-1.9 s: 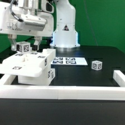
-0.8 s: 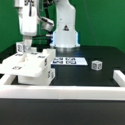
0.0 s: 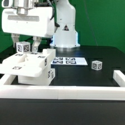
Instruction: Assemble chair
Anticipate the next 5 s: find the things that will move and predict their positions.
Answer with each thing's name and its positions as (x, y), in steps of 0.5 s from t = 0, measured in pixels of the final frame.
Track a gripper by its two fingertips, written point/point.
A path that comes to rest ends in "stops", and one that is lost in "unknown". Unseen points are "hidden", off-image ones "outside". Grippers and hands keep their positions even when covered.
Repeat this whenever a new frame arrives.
white chair back and seat assembly: (29, 66) (30, 66) (30, 66) (29, 66) (27, 66) (26, 66) stops
gripper: (19, 49)/(32, 51) (21, 49)/(28, 51) (22, 49)/(27, 50) (24, 50)/(25, 50) (25, 50)/(23, 50) (26, 50)/(23, 51) (24, 49)/(30, 52) (21, 49)/(34, 52) (17, 47)/(36, 50) (15, 47)/(35, 49) (20, 48)/(29, 49)

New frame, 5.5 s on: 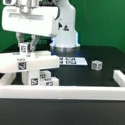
gripper: (23, 48)/(30, 49) (25, 49)/(29, 50) (25, 49)/(28, 50) (25, 49)/(28, 50) (28, 49)/(27, 50) (29, 49)/(26, 50) (32, 49)/(27, 51) (45, 45)/(41, 46) (50, 46)/(47, 47) (64, 49)/(63, 51) (65, 51)/(69, 53)

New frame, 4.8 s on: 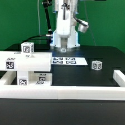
gripper: (64, 50)/(64, 52) (70, 50)/(73, 52) (69, 50)/(78, 53) (67, 49)/(77, 52) (72, 50)/(86, 53) (70, 51)/(87, 53) (71, 52)/(89, 53) (77, 52)/(95, 53) (81, 52)/(99, 53) (83, 53)/(101, 53) (88, 53)/(105, 53)

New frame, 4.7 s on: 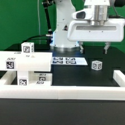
white tagged cube nut: (97, 65) (97, 65) (97, 65) (97, 65) (97, 65) (97, 65) (97, 65) (97, 65) (96, 65) (95, 66) (95, 57)
gripper: (85, 53)/(102, 53) (87, 53)/(104, 53) (90, 55)/(104, 54) (90, 55)/(104, 54) (92, 57)/(104, 55) (92, 60)/(103, 58) (92, 63)/(104, 61) (91, 65)/(103, 64) (93, 66)/(101, 65) (93, 66)/(99, 65) (93, 60)/(99, 60)

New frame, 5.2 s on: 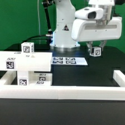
white tagged cube nut: (96, 52) (92, 52) (84, 47) (75, 41) (63, 39) (50, 37) (40, 37) (30, 36) (20, 35) (21, 37) (20, 39)
gripper: (93, 54)/(99, 53) (91, 52)/(97, 51) (80, 45)/(86, 45) (77, 45)/(83, 45) (65, 34)/(72, 35) (49, 36)/(56, 36) (39, 36)/(46, 37) (23, 36)/(30, 36) (15, 35)/(23, 36) (16, 36)/(23, 37) (15, 38)/(23, 39)

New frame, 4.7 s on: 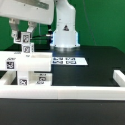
white tagged cube nut: (22, 38) (18, 39) (20, 43) (22, 47) (24, 48) (24, 48) (23, 49) (23, 50) stops
gripper: (18, 38)/(25, 38) (13, 38)/(21, 39) (16, 45)/(24, 45) (17, 46)/(25, 46) (18, 47)/(26, 47) (20, 48)/(28, 48) (17, 48)/(25, 48) (18, 50)/(26, 50) stops

